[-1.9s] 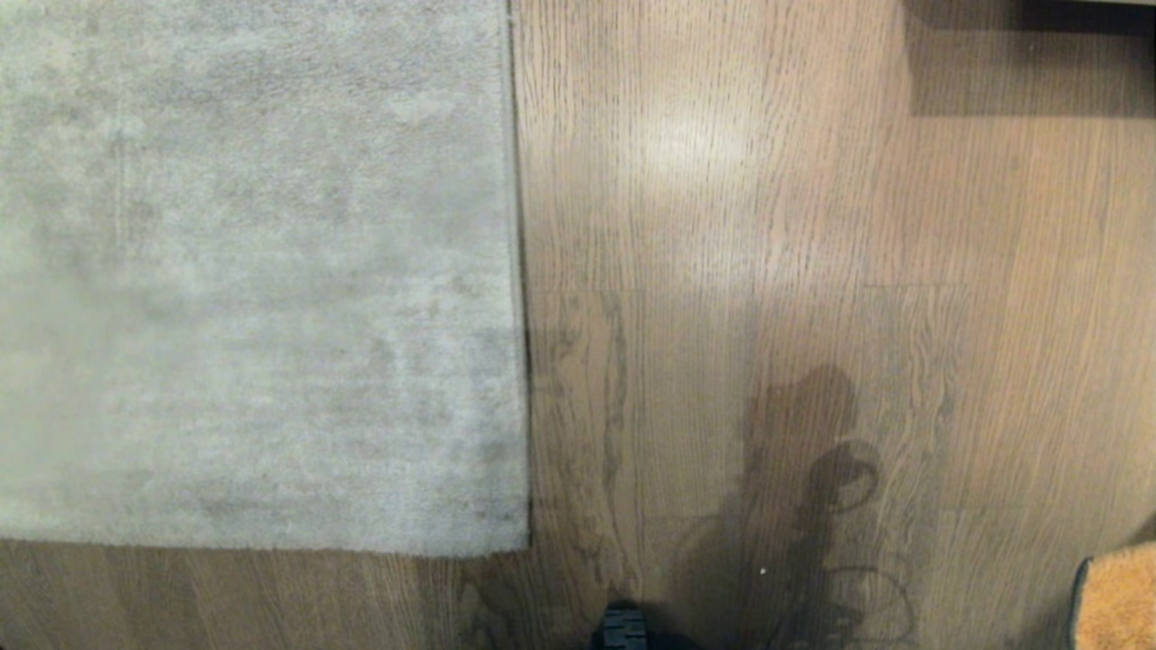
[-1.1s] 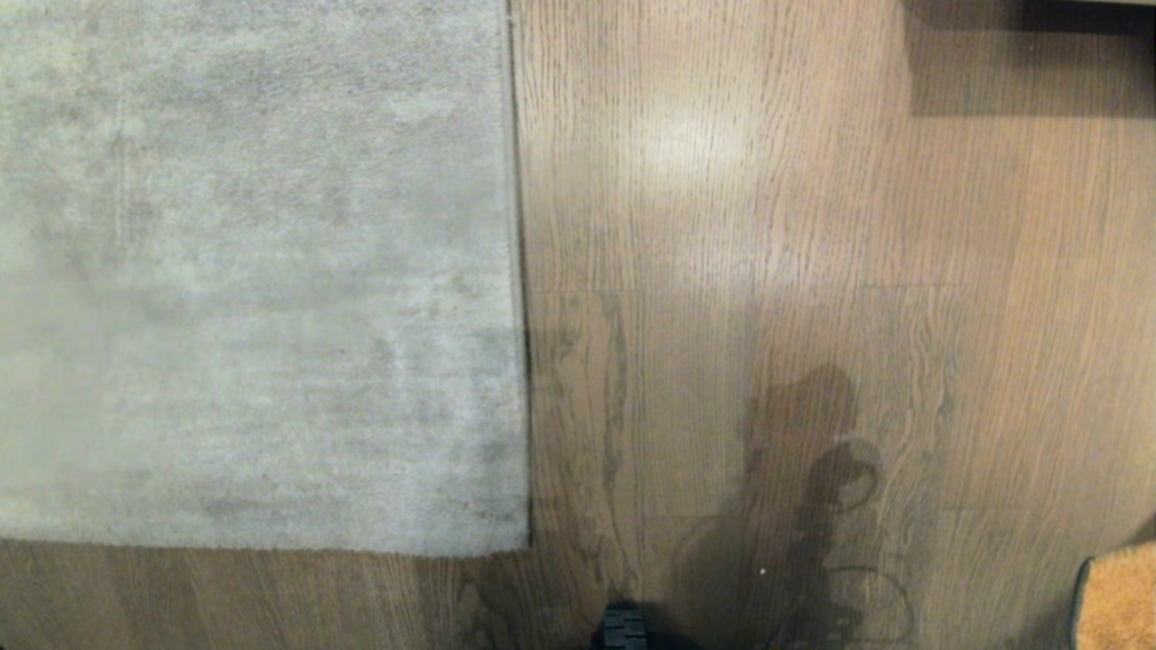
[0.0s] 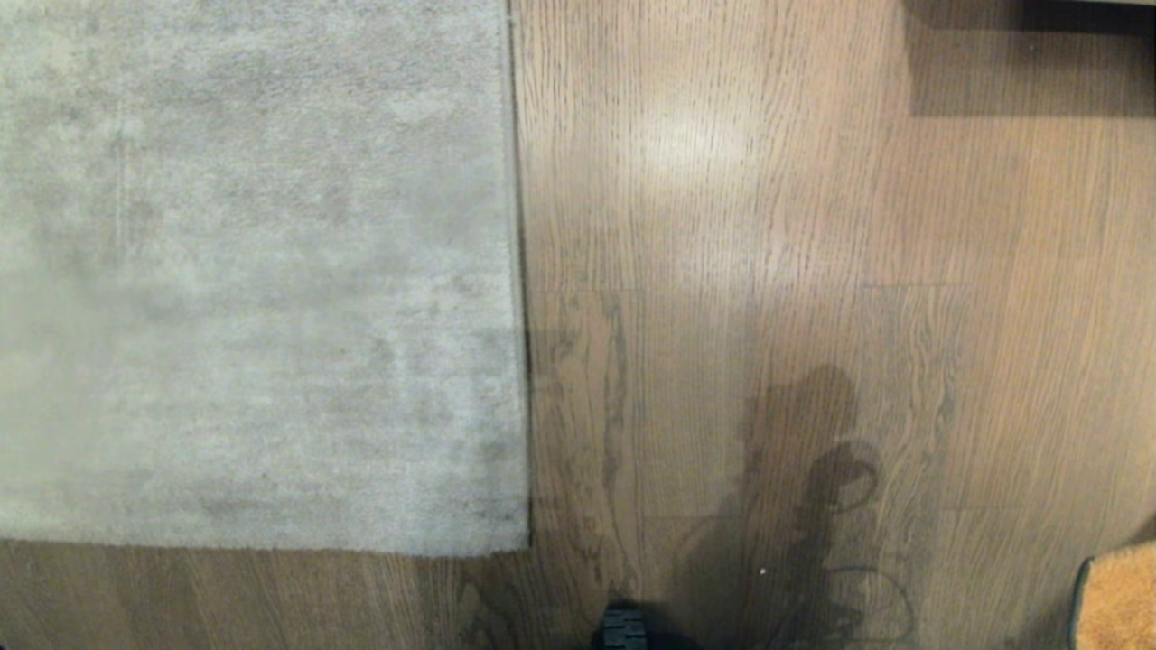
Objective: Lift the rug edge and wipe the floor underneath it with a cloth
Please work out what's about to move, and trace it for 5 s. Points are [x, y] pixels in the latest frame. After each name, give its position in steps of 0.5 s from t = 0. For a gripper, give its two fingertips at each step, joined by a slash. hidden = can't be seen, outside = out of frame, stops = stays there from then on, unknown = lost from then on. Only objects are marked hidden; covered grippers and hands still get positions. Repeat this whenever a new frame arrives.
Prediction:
robot's left gripper: outside outside outside [182, 620]/[185, 621] [351, 535]/[353, 536] [485, 471]/[487, 472] [546, 458]/[548, 459] [550, 450]/[582, 460] [511, 445]/[574, 476] [484, 443]/[554, 484] [476, 430]/[546, 469]

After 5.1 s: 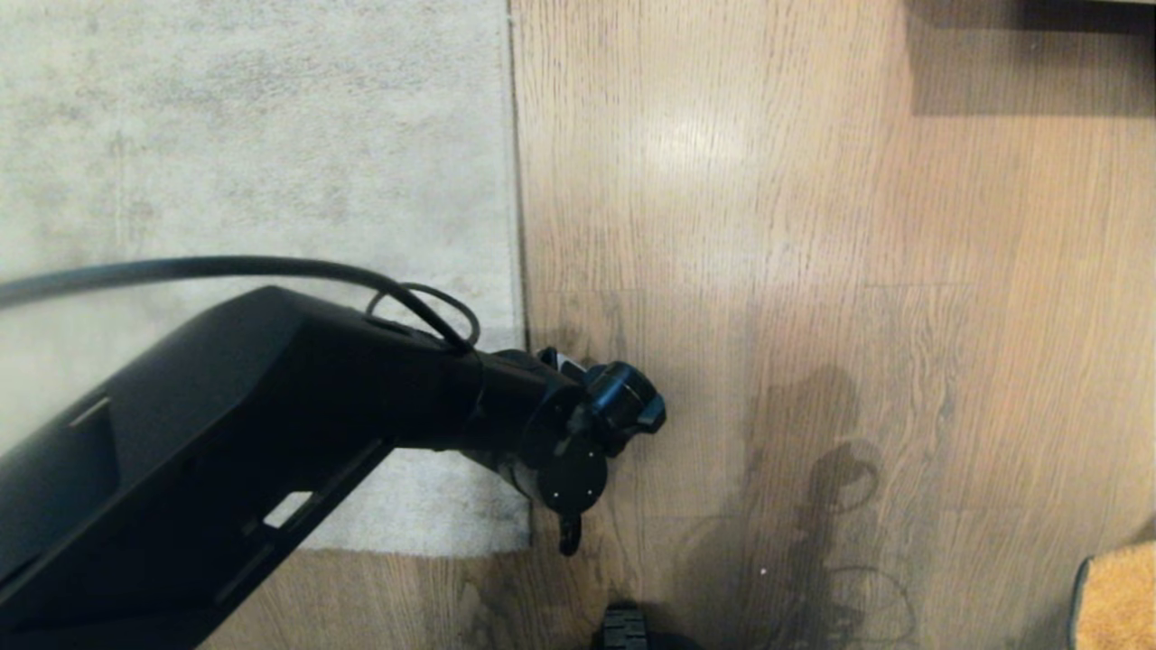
robot's left gripper: [472, 425]/[541, 465] [472, 406]/[540, 442] [481, 397]/[546, 431] [463, 389]/[528, 423] [430, 380]/[499, 413] [393, 364]/[470, 396] [382, 351]/[465, 383] [361, 373]/[447, 407] [346, 408]/[430, 443] [360, 412]/[445, 448] [390, 419]/[474, 458]

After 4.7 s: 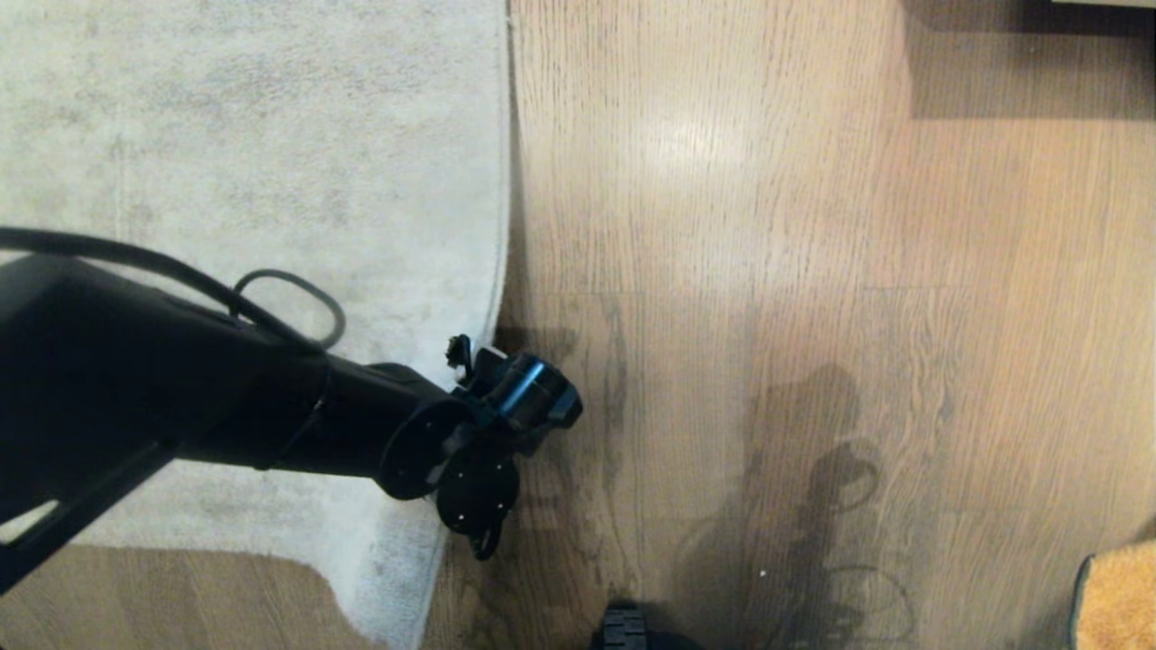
light gray rug: [249, 283] [253, 282] [253, 283] [252, 283] [251, 283] [249, 283] [247, 281] [244, 272] [240, 264] [238, 257] [238, 254]
robot's left gripper: [377, 413]/[461, 450] [393, 432]/[476, 472] [382, 470]/[466, 509] [378, 490]/[461, 528] [384, 501]/[465, 543] [389, 517]/[456, 554] [403, 530]/[410, 534] [345, 516]/[352, 520] [267, 500]/[275, 505] [286, 445]/[293, 450] [299, 393]/[306, 399]

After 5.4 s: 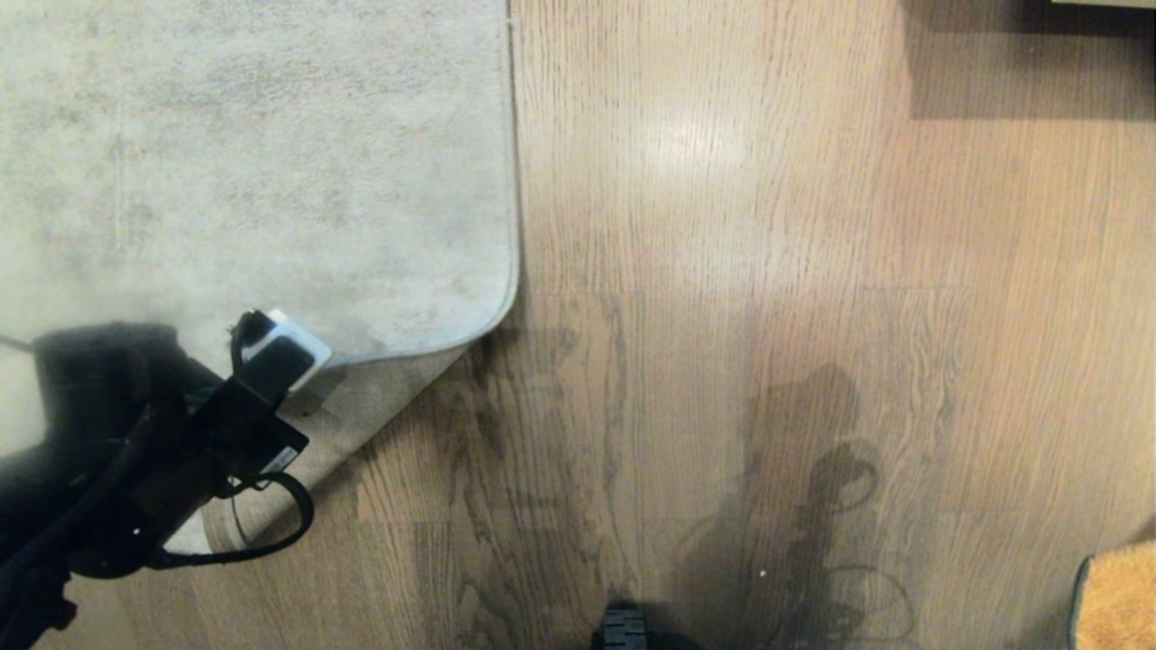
light gray rug: [238, 253] [238, 253] [238, 253] [239, 253] [251, 251] [263, 250] [275, 248] [286, 245] [294, 243] stops
robot's left gripper: [286, 383]/[293, 388] [275, 388]/[282, 393] [273, 392]/[281, 397] [271, 394]/[279, 399] [272, 401]/[279, 406] [271, 405]/[278, 411] [275, 400]/[282, 405] [309, 351]/[315, 357] [368, 309]/[373, 315] [389, 273]/[394, 279] [379, 281]/[384, 287]

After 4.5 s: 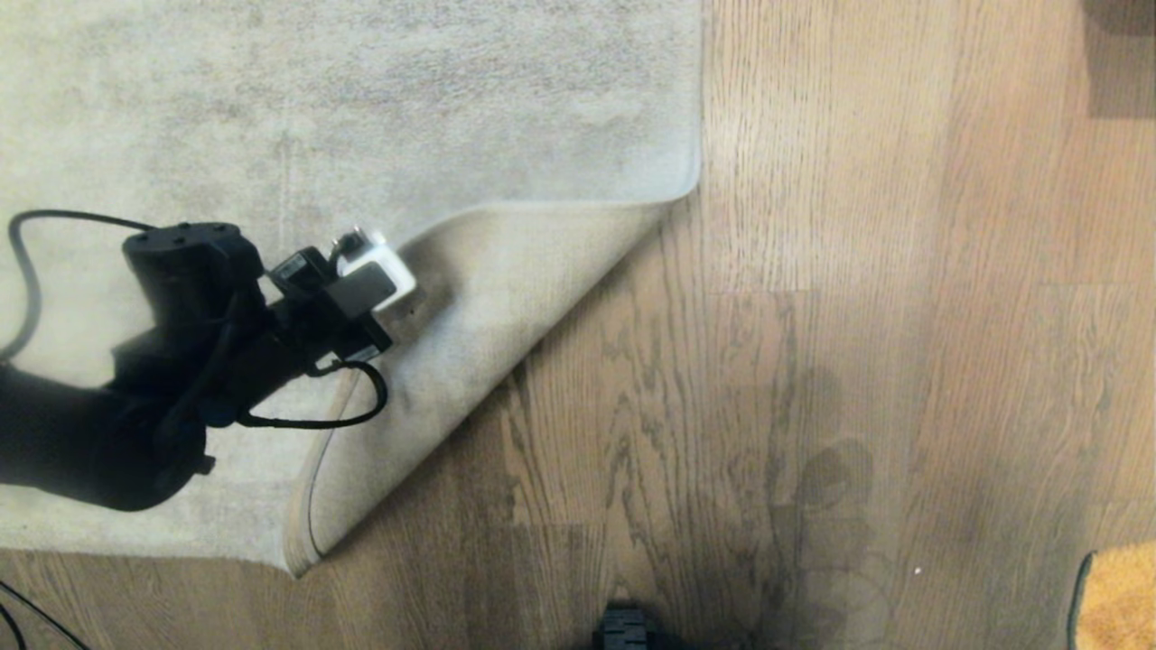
orange cloth: [1134, 612] [1134, 612] [1134, 612] [1134, 612] [1135, 607] [1100, 544] [974, 440] [772, 353] [652, 314] [604, 317] [555, 320]
robot's left gripper: [389, 271]/[394, 277] [378, 282]/[383, 288] [361, 285]/[367, 291] [354, 295]/[360, 301] [344, 291]/[350, 297] [333, 311]/[340, 317] [333, 312]/[339, 318] [315, 307]/[321, 313] [304, 291]/[311, 296] [275, 268]/[283, 273] [250, 261]/[260, 265]
robot's right gripper: outside outside outside outside outside outside [1007, 469]/[1009, 466] [776, 372]/[778, 370] [646, 304]/[649, 303] [596, 308]/[599, 307] [565, 337]/[568, 336]

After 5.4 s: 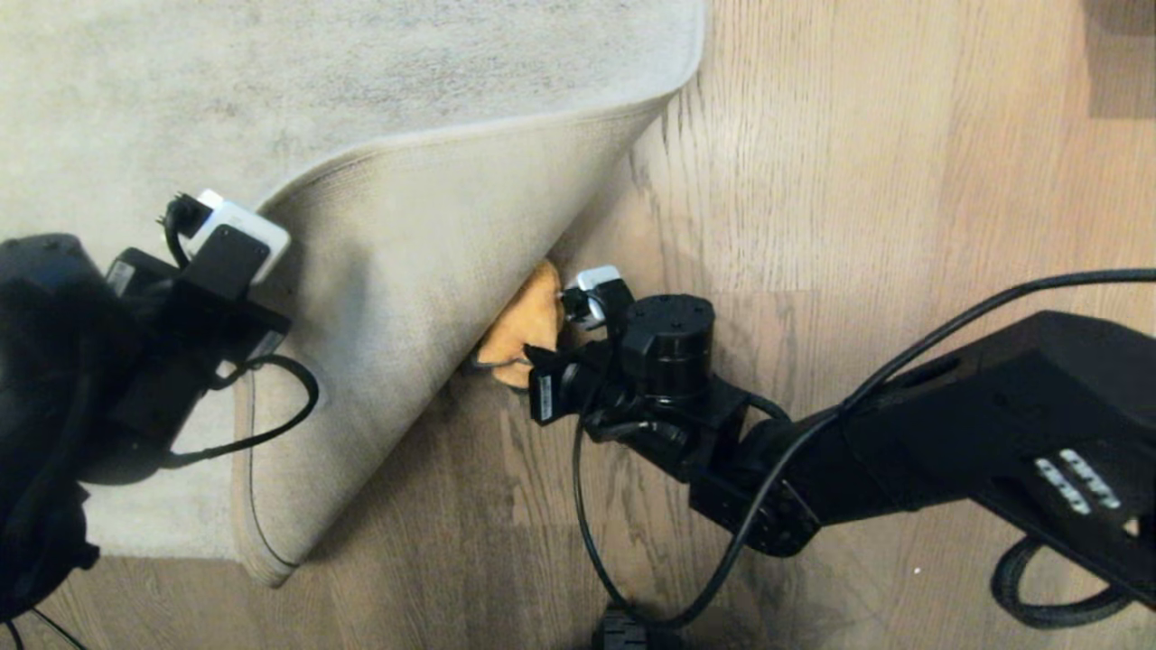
orange cloth: [517, 325] [536, 289] [573, 244] [649, 197] [615, 285] [559, 387] [539, 405] [567, 366] [643, 320] [718, 275] [748, 338]
robot's left gripper: [246, 261]/[256, 266] [243, 262]/[253, 266] [231, 260]/[241, 265] [230, 264]/[240, 269] [229, 276]/[239, 280] [228, 278]/[238, 283] [234, 287]/[244, 291] [238, 292]/[248, 297] stops
robot's right gripper: [531, 337]/[534, 336] [553, 281]/[556, 281] [630, 219]/[632, 219] [696, 194]/[699, 194] [656, 296]/[659, 295] [566, 411]/[569, 409] [532, 449]/[535, 447] [580, 337]/[583, 336] [667, 234]/[670, 234] [734, 253]/[737, 253] [758, 390]/[761, 389]

